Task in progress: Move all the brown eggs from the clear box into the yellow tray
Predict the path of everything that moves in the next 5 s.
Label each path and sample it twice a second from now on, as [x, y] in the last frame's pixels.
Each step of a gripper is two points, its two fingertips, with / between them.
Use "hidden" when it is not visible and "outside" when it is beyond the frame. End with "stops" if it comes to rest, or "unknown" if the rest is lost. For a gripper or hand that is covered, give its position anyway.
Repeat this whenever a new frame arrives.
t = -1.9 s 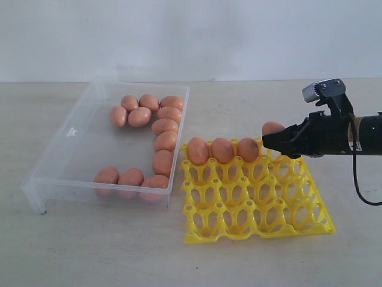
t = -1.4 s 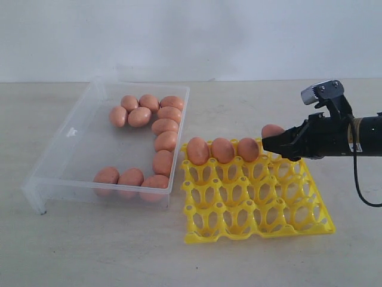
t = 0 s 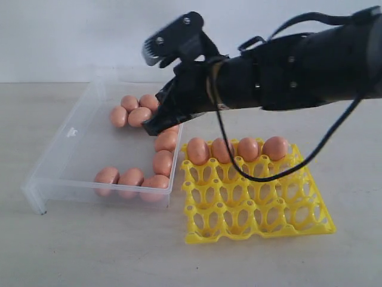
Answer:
brown egg: [106, 181] [106, 181] [106, 181] [108, 176] [110, 170] [74, 132] [117, 100] [173, 102] [193, 112] [212, 122] [208, 140]
brown egg: [119, 117] [119, 117] hidden hidden hidden [120, 120] [119, 122] [119, 126] [120, 131] [121, 135] [121, 136]
brown egg: [140, 117] [140, 117] [140, 117] [142, 118] [145, 120] [146, 122] [144, 124] [141, 124] [139, 124] stops
robot's right gripper: [158, 96]/[158, 96] [111, 120]/[112, 120] [83, 161]/[116, 154] [93, 189]/[125, 183] [88, 178]/[115, 174] [61, 119]/[89, 108] [91, 122]/[120, 110] [190, 106]/[216, 93] [192, 118]/[217, 104] [193, 124]/[216, 106] [187, 143]/[209, 127]

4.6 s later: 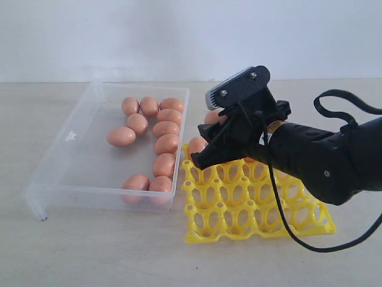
brown egg: [216, 124] [206, 144] [198, 161] [198, 164] [199, 167] [199, 169] stops
robot's right gripper: [200, 129]/[224, 115] [182, 152]/[203, 134] [182, 171]/[202, 154] [183, 176]/[203, 159] [183, 177]/[203, 159] [182, 179]/[205, 157] [176, 159]/[201, 137] [207, 148]/[210, 146] [216, 172]/[217, 172] [194, 191]/[194, 191] [192, 191]/[192, 191]

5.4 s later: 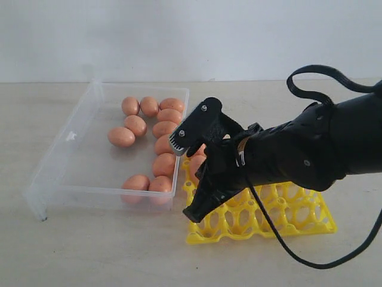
robot's right gripper: [199, 176]/[199, 176] [195, 176]/[195, 176] [202, 189]/[202, 189] [202, 189]/[202, 189] [195, 176]/[195, 176] [198, 187]/[198, 187] [199, 193]/[199, 193] [205, 174]/[205, 174] [211, 157]/[211, 157] [169, 119]/[170, 119] [129, 138]/[139, 132]

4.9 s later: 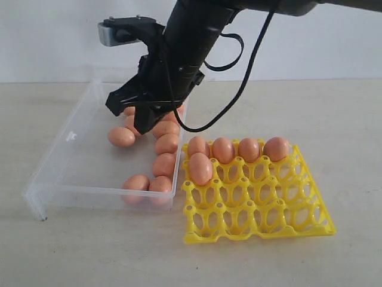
brown egg: [135, 188] [135, 188] [133, 188] [129, 180] [127, 177] [92, 130] [138, 78] [236, 49] [225, 103] [220, 149] [226, 156]
brown egg: [161, 190] [161, 190] [161, 190] [156, 189] [148, 189] stops
brown egg: [135, 126] hidden [135, 126] [132, 125] [126, 123] [128, 123] hidden [128, 123] stops
brown egg: [172, 106] hidden hidden hidden hidden [163, 104] hidden [163, 104] stops
brown egg: [169, 118] hidden hidden hidden hidden [161, 116] hidden [161, 116] stops
brown egg: [166, 130] hidden [166, 130] hidden hidden [156, 128] stops
brown egg: [167, 145] [167, 145] hidden hidden hidden [157, 142] stops
brown egg: [164, 166] [164, 166] [164, 166] [160, 165] [156, 163] stops
clear plastic box: [115, 148] [115, 148] [115, 148] [110, 148] [105, 147] stops
robot's right gripper: [137, 128]/[139, 128] [122, 168]/[148, 155] [116, 186]/[146, 180] [110, 185]/[139, 184] [110, 181]/[136, 178] [79, 136]/[107, 126] [112, 93]/[143, 81] [222, 46]/[251, 42] [209, 114]/[224, 104] [212, 160]/[225, 147] [217, 157]/[231, 144]

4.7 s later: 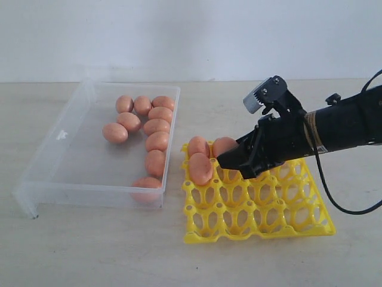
brown egg: [226, 153] [226, 158] [227, 165] [228, 169] stops
robot's right gripper: [219, 161]/[232, 147] [215, 167]/[228, 154] [216, 166]/[232, 150] [214, 158]/[231, 144] [184, 125]/[184, 125] [301, 78]/[301, 78] [234, 136]/[234, 136] [223, 165]/[223, 165] [158, 139]/[158, 139] [132, 140]/[133, 140] [140, 174]/[154, 152]

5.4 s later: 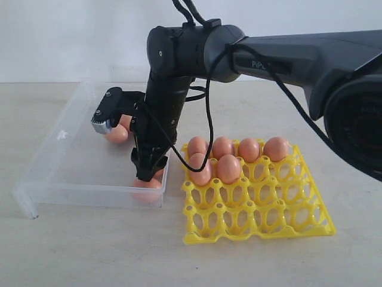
brown egg: [146, 190] [146, 190] [155, 188] [158, 186] [159, 185] [165, 180] [170, 175] [160, 146] [180, 111] [247, 122] [270, 134]
brown egg: [115, 133] [115, 133] [120, 141] [122, 141] [123, 142] [123, 149] [124, 156] [142, 171] [146, 171] [144, 176] [143, 182]
brown egg: [128, 123] [128, 123] hidden hidden hidden hidden [133, 129] [131, 130] [133, 130] stops
brown egg: [155, 163] [155, 163] [161, 167] hidden hidden hidden hidden hidden [172, 158] [174, 163] [174, 163]
clear plastic box: [104, 146] [104, 146] [109, 154] [111, 154] [112, 154] [117, 154] [121, 155] stops
robot's right gripper: [142, 178]/[150, 155] [126, 188]/[137, 166] [137, 202]/[149, 184] [143, 201]/[154, 182] [143, 200]/[155, 182] [156, 198]/[169, 172] [162, 191]/[175, 166] [164, 180]/[174, 160] [129, 115]/[155, 99] [238, 122]/[267, 119] [261, 142]/[284, 135]

